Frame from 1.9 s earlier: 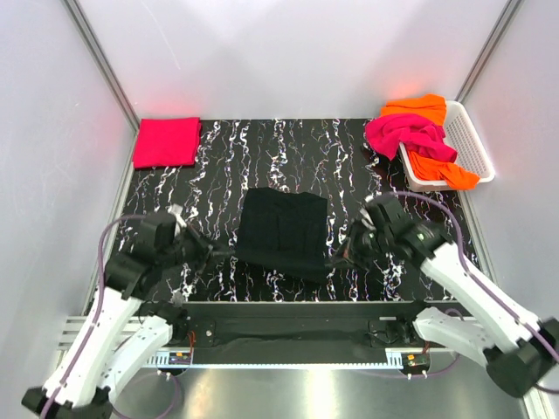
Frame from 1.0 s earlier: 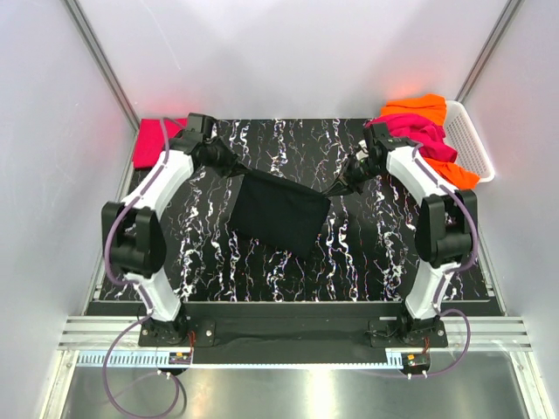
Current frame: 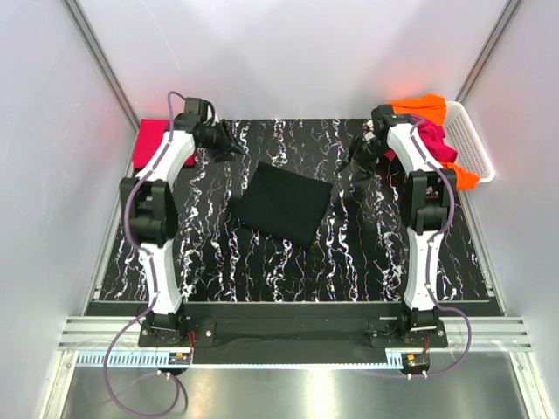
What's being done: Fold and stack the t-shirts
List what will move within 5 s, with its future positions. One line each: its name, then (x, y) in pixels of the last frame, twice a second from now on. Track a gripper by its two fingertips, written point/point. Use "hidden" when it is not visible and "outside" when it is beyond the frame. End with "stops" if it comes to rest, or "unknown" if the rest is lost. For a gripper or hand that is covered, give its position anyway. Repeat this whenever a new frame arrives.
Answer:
black t-shirt: (282, 203) (285, 208) (288, 213) (290, 215) (290, 210) (290, 208) (289, 208) (289, 208) (287, 215) stops
left gripper: (244, 153)/(233, 159) (248, 176)/(238, 182) (252, 200)/(243, 205) (260, 205)/(251, 209) (272, 180)/(266, 184) (268, 170)/(263, 175) (256, 175)/(248, 181) (263, 211)/(258, 214) (266, 226)/(260, 231) (239, 207)/(225, 218) (228, 208)/(211, 228)
right gripper: (338, 170)/(353, 181) (331, 191)/(342, 199) (323, 212)/(330, 217) (320, 215)/(324, 220) (323, 191)/(325, 196) (329, 185)/(332, 191) (300, 203)/(304, 208) (308, 230)/(312, 234) (333, 232)/(341, 237) (285, 223)/(297, 241) (277, 242)/(291, 256)

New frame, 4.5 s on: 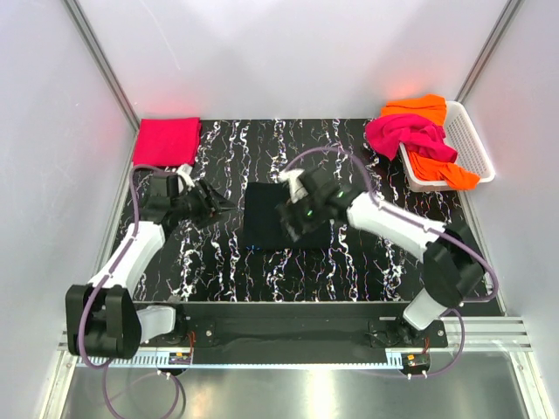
black t-shirt: (286, 216) (286, 214) (286, 212) (288, 211) (291, 211) (292, 210) (286, 208) (254, 202) (214, 176) (194, 152) (185, 140)
left gripper: (237, 206)/(223, 217) (227, 208)/(210, 228) (218, 210)/(197, 239) (227, 206)/(206, 236) (249, 197)/(231, 222) (260, 189)/(244, 210) (258, 184)/(254, 189) (237, 168)/(233, 172) (206, 141)/(201, 144) (190, 122)/(185, 125) (184, 113)/(179, 117)
right gripper: (281, 223)/(294, 241) (277, 244)/(290, 257) (272, 265)/(286, 273) (270, 262)/(283, 267) (270, 242)/(281, 246) (267, 231)/(278, 235) (271, 230)/(282, 235) (292, 232)/(304, 245) (291, 232)/(307, 248) (288, 226)/(308, 243) (290, 226)/(315, 244)

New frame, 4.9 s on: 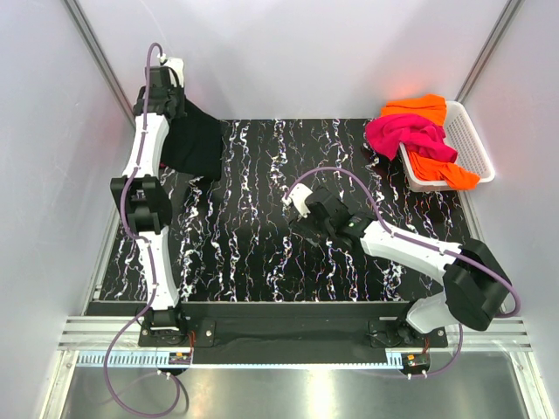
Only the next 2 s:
black t-shirt: (186, 141) (182, 139) (177, 136) (173, 138) (173, 141)
left gripper: (185, 113)/(180, 117) (177, 113)/(172, 117) (168, 113)/(163, 117) (159, 116)/(150, 120) (172, 117)/(157, 122)

